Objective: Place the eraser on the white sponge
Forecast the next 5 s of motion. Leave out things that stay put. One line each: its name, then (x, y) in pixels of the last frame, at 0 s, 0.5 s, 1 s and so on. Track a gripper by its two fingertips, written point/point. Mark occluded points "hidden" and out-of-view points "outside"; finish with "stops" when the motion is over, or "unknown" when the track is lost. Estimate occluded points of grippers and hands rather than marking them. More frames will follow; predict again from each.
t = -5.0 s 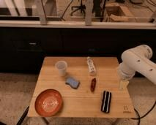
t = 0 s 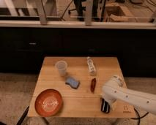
black and white striped cloth: (106, 102) (106, 101) (105, 101) (105, 100) (104, 99) (104, 99) (103, 98) (103, 98) (102, 97) (101, 96) (101, 96)
robot's right gripper: (114, 111)/(100, 97) (113, 110)/(100, 98) (113, 110)/(99, 97) (113, 110)/(99, 97) (112, 110)/(100, 98) (110, 108)/(101, 100) (107, 104)/(104, 102) (103, 99)/(102, 98) (100, 97)/(99, 96) (98, 96)/(96, 94) (97, 96)/(96, 95)

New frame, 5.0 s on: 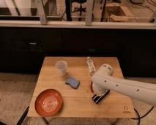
robot's right gripper: (97, 96)/(96, 95) (96, 96)/(95, 94) (97, 97)/(95, 95) (95, 96)/(94, 95) (96, 97)/(94, 95) (95, 97)/(94, 96) (94, 96)/(92, 95) (95, 98)/(92, 96) (92, 96)/(91, 95) (95, 98)/(91, 95) (91, 97)/(89, 95)

